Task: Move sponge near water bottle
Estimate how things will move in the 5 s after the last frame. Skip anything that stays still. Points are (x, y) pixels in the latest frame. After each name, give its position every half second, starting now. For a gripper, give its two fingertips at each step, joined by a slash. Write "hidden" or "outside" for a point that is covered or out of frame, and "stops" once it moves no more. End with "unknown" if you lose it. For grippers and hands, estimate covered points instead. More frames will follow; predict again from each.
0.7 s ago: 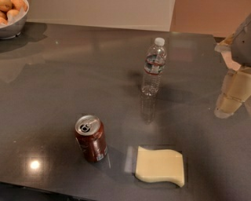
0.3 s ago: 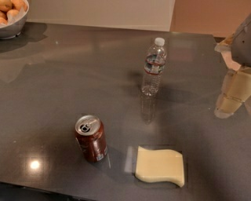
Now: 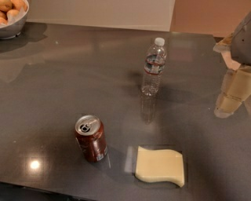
yellow sponge: (160, 166) (160, 166) (160, 166) (160, 166) (160, 166) (160, 166) (160, 166) (159, 168) (161, 158) (166, 139) (169, 117)
robot gripper: (214, 48)/(221, 115) (207, 59)/(214, 129) (202, 74)/(210, 151) (196, 96)/(203, 181) (187, 112)/(194, 196) (177, 124)/(184, 199) (170, 130)/(176, 199) (166, 146)/(169, 192) (169, 145)/(169, 176) (175, 129)/(173, 153) (179, 111)/(175, 131)

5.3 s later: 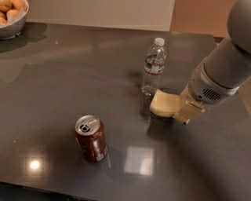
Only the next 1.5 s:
robot gripper: (181, 102)/(177, 118) (182, 100)/(178, 115) (180, 99)/(176, 113) (180, 96)/(175, 114)

